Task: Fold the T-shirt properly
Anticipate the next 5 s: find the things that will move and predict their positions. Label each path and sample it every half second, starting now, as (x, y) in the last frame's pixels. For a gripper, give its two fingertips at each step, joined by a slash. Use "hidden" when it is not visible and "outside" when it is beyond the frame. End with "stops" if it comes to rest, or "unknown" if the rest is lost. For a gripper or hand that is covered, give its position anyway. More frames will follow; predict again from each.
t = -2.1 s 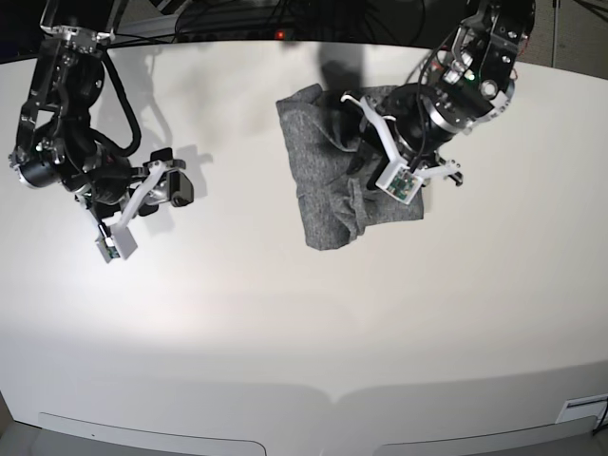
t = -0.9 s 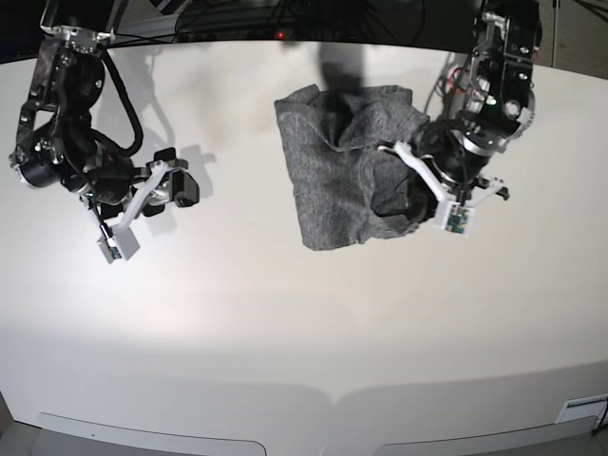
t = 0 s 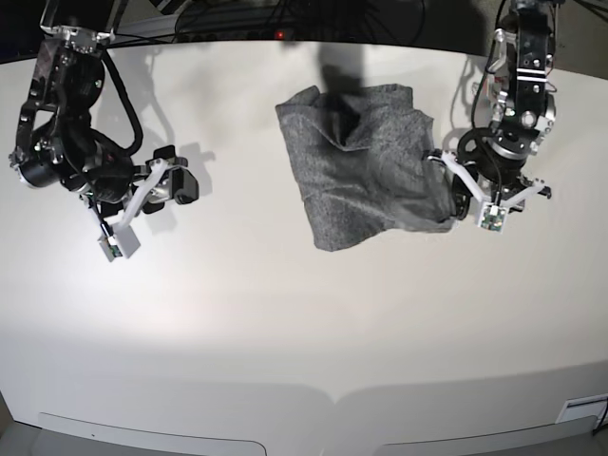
grey T-shirt: (364, 164) (364, 164) (364, 164) (364, 164) (364, 164) (364, 164) (365, 164) (370, 162) (383, 155) stops
robot's left gripper: (470, 223)/(449, 215) (448, 206)/(441, 203) (400, 142)/(379, 125) (398, 131)/(381, 114) (403, 120)/(403, 120) (419, 118)/(397, 100) (381, 136)/(361, 117) (383, 97)/(381, 95) (429, 90)/(427, 88) (450, 74)/(429, 56) (456, 123)/(432, 109)
robot's right gripper: (197, 209)/(168, 222) (199, 207)/(170, 220) (201, 208)/(172, 221) (200, 205)/(172, 218) (200, 205)/(172, 218) (200, 205)/(172, 218) (200, 205)/(171, 217) (199, 204)/(170, 218) (199, 204)/(171, 218) (200, 205)/(171, 218) (238, 198)/(210, 217)

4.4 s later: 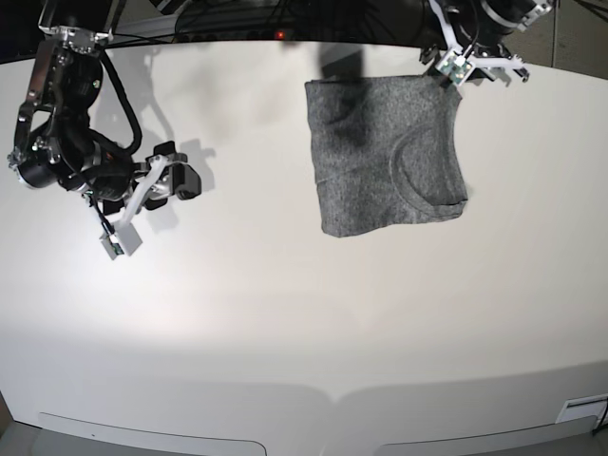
grey T-shirt: (385, 153) (385, 153) (385, 153) (385, 155) (384, 161) (387, 178) (394, 197) (407, 189) (413, 181) (414, 180) (416, 187)
robot's left gripper: (440, 76)/(420, 58) (446, 111)/(421, 95) (442, 132)/(425, 124) (420, 103)/(420, 103) (424, 121)/(424, 121) (438, 182)/(437, 182) (439, 202)/(439, 202) (487, 211)/(478, 206) (465, 144)/(456, 140) (461, 136)/(452, 132) (483, 167)/(473, 163)
robot's right gripper: (199, 204)/(171, 218) (226, 199)/(197, 216) (280, 218)/(257, 235) (325, 267)/(324, 268) (334, 244)/(333, 245) (285, 217)/(285, 217) (266, 198)/(266, 199) (275, 263)/(275, 264) (323, 278)/(323, 278) (342, 245)/(341, 246) (315, 203)/(314, 203)

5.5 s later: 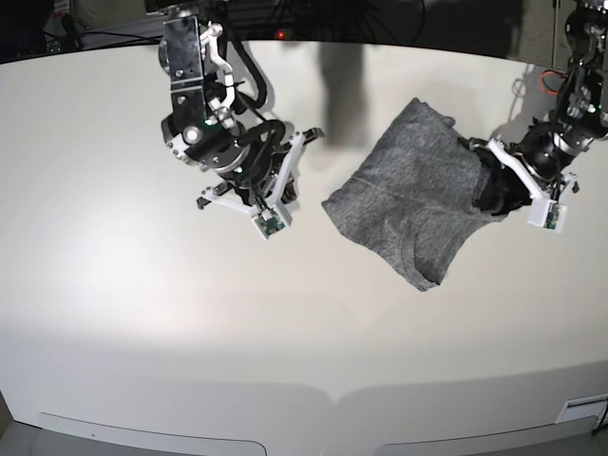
grey T-shirt: (419, 193) (419, 193) (410, 198) (378, 177) (356, 160) stops
robot's left gripper: (484, 208)/(478, 205) (512, 160)/(505, 158) (481, 190)/(475, 189) (420, 181)/(414, 180) (409, 170)/(403, 168) (472, 174)/(472, 174) (502, 133)/(501, 133) (513, 25)/(513, 25) outside outside outside
robot's right gripper: (309, 207)/(309, 207) (325, 268)/(324, 268) (355, 240)/(355, 240) (341, 187)/(341, 188) (313, 153)/(313, 153) (254, 187)/(253, 187) (200, 146)/(199, 146) (186, 34)/(186, 34) outside outside outside

